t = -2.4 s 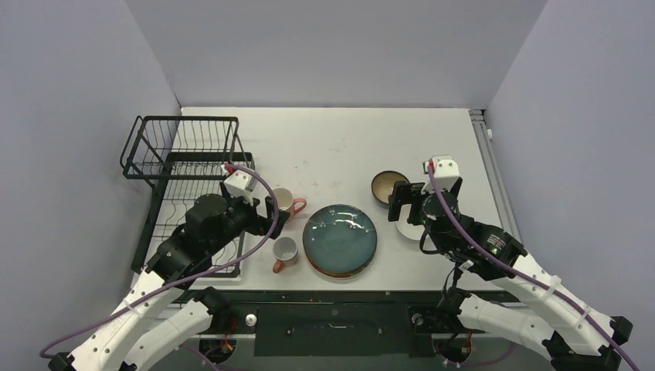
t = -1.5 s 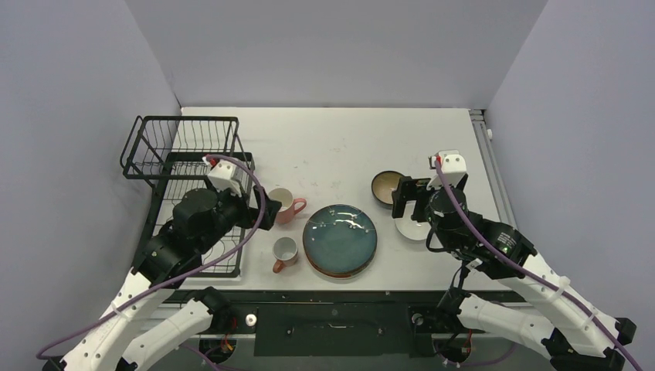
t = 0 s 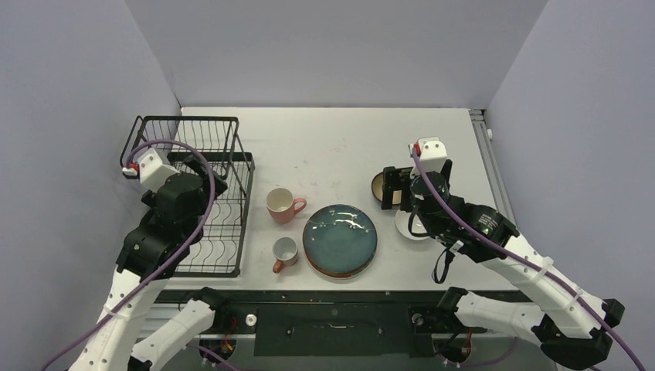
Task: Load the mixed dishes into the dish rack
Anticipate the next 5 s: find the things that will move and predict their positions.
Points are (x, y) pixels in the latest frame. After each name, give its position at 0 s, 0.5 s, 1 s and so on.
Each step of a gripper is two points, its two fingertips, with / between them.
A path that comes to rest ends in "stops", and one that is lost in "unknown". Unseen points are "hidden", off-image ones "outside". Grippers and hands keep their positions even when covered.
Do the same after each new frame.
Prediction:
black wire dish rack: (194, 194) (194, 194) (194, 194) (194, 193) (194, 191) (197, 181) (216, 163) (243, 149) (281, 144) (302, 143) (302, 143)
robot's left gripper: (189, 193)/(212, 172) (178, 190)/(194, 166) (184, 186)/(196, 163) (191, 182)/(199, 163) (195, 175)/(198, 169) (198, 164)/(201, 159) (218, 146)/(221, 141) (241, 132)/(244, 129) (280, 119)/(284, 117) (294, 127)/(298, 126) (289, 110)/(301, 109)
robot's right gripper: (383, 185)/(416, 181) (388, 184)/(422, 181) (391, 188)/(423, 185) (391, 189)/(424, 186) (391, 190)/(424, 186) (390, 191)/(423, 187) (390, 192)/(423, 188) (391, 193)/(424, 189) (394, 195)/(427, 191) stops

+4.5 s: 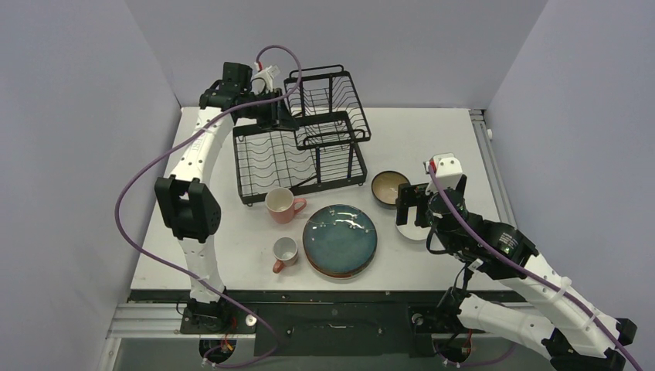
robot's left gripper: (294, 127)/(298, 126) (288, 108)/(300, 108) (283, 119)/(299, 116) (270, 156)/(288, 145) (250, 193)/(267, 173) (243, 211)/(255, 184) (239, 216)/(248, 189) (247, 210)/(255, 188) (255, 203)/(259, 193) (257, 194)/(259, 190) (253, 181)/(255, 178)
robot's right gripper: (397, 200)/(429, 195) (395, 200)/(428, 196) (394, 196)/(426, 192) (391, 191)/(424, 187) (386, 189)/(419, 184) (385, 188)/(418, 184) (384, 190)/(416, 187) (383, 192)/(416, 189) stops

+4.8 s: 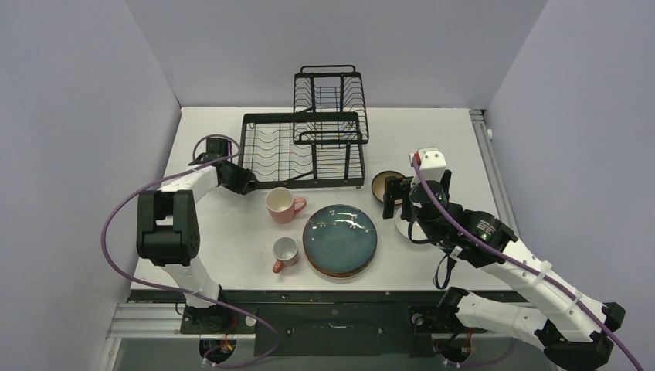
robot's left gripper: (255, 186)/(257, 183) (253, 171)/(256, 168) (247, 168)/(250, 165) (242, 163)/(245, 161) (243, 154)/(246, 152) (238, 156)/(251, 148) (238, 162)/(254, 155) (243, 183)/(261, 177) (263, 199)/(281, 199) (291, 211)/(306, 216) (292, 217)/(306, 223)
robot's right gripper: (384, 196)/(416, 193) (385, 200)/(416, 195) (385, 205)/(414, 200) (384, 208)/(413, 202) (385, 212)/(414, 206) (385, 213)/(414, 207) (383, 215)/(412, 210) (387, 217)/(416, 213) (407, 218)/(436, 220) (427, 218)/(452, 230) (425, 226)/(448, 238)

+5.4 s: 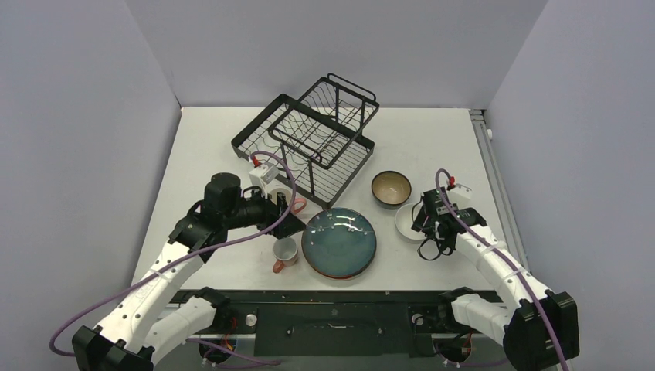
robot's left gripper: (291, 217)/(305, 224) (290, 216)/(305, 224) (288, 215)/(304, 222) (287, 215)/(303, 222) (292, 220)/(308, 227) (294, 234)/(313, 236) (300, 239)/(321, 242) (291, 243)/(312, 247) (292, 245)/(305, 247) (295, 247)/(297, 248) (283, 245)/(283, 245)
robot's right gripper: (422, 229)/(442, 240) (422, 228)/(442, 239) (400, 210)/(421, 218) (368, 224)/(384, 226) (361, 231)/(374, 231) (367, 241)/(379, 241) (371, 243)/(384, 243) (373, 245)/(386, 245) stops

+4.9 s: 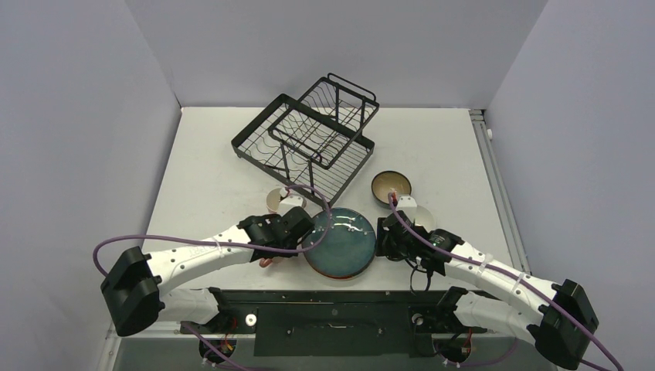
small grey mug with orange handle: (279, 250) (264, 244) stops
robot's left gripper: (287, 246)/(287, 246) (273, 240)/(273, 240) (266, 241)/(274, 242) (260, 236)/(277, 237) (265, 226)/(285, 229) (276, 228)/(295, 234) (281, 235)/(299, 242) stops
robot's right gripper: (376, 247)/(389, 247) (378, 246)/(390, 246) (377, 242)/(390, 242) (377, 222)/(392, 222) (369, 188)/(384, 186) (345, 153)/(360, 145) (332, 138)/(344, 130) (331, 140)/(340, 134) (332, 143)/(340, 137) (335, 144)/(339, 141) (341, 148)/(346, 145)

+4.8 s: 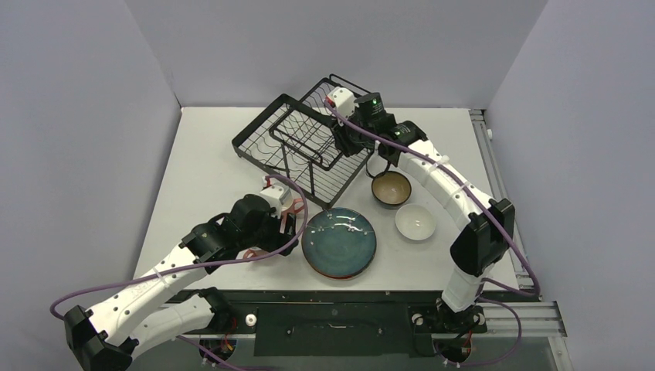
black wire dish rack: (310, 142) (327, 144) (343, 147) (352, 152) stops
dark bowl with tan interior: (391, 189) (394, 193) (399, 201) (405, 212) stops
white bowl: (414, 221) (418, 224) (424, 232) (432, 244) stops
robot's left gripper: (278, 233)/(296, 240) (276, 232)/(295, 238) (274, 230)/(293, 237) (274, 230)/(293, 236) (271, 229)/(291, 235) (269, 228)/(294, 235) (269, 228)/(296, 236) (281, 237)/(307, 242) (286, 247)/(309, 246) (294, 250)/(310, 247) (303, 249)/(310, 247)
robot's right gripper: (337, 145)/(341, 141) (345, 150)/(350, 147) (349, 157)/(355, 155) (346, 160)/(352, 160) (336, 157)/(342, 157) (336, 155)/(349, 155) (342, 155)/(358, 155) (367, 190)/(383, 189) (373, 214)/(388, 213) (372, 227)/(386, 225) (372, 228)/(386, 227)

